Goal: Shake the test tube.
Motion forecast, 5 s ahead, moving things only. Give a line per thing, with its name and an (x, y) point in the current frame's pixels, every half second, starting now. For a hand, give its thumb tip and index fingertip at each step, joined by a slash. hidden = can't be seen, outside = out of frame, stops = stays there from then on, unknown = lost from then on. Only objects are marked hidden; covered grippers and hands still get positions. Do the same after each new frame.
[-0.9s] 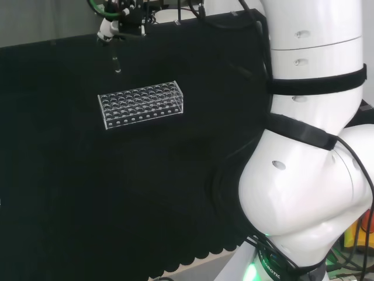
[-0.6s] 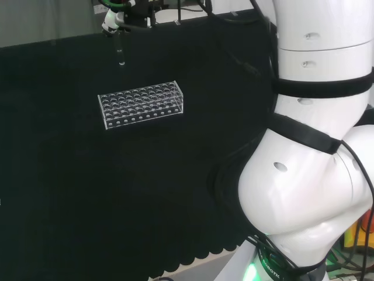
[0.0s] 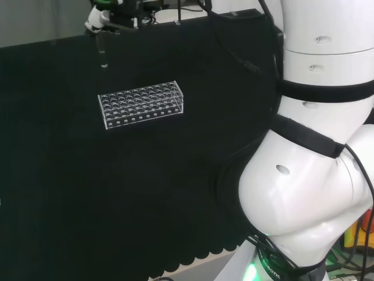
clear glass test tube: (101, 48) (102, 47) (145, 38) (161, 35) (158, 36) (119, 41) (113, 43) (152, 38) (192, 31) (169, 33) (123, 40)
black and white robot hand: (95, 35)/(102, 32) (96, 34)/(103, 31) (139, 25)/(146, 22) (155, 22)/(162, 19) (152, 23)/(159, 20) (114, 29)/(121, 27) (108, 31)/(115, 28) (147, 26)/(153, 23) (186, 20)/(193, 17) (164, 21)/(170, 19) (118, 28)/(124, 26)

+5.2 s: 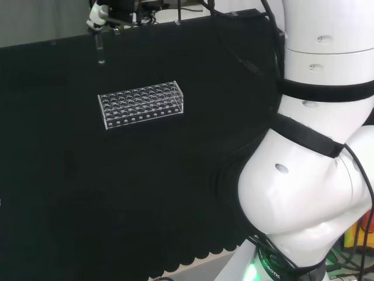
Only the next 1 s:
clear glass test tube: (99, 44) (101, 46) (143, 39)
black and white robot hand: (94, 32)/(100, 29) (96, 34)/(103, 31) (138, 28)/(144, 25)

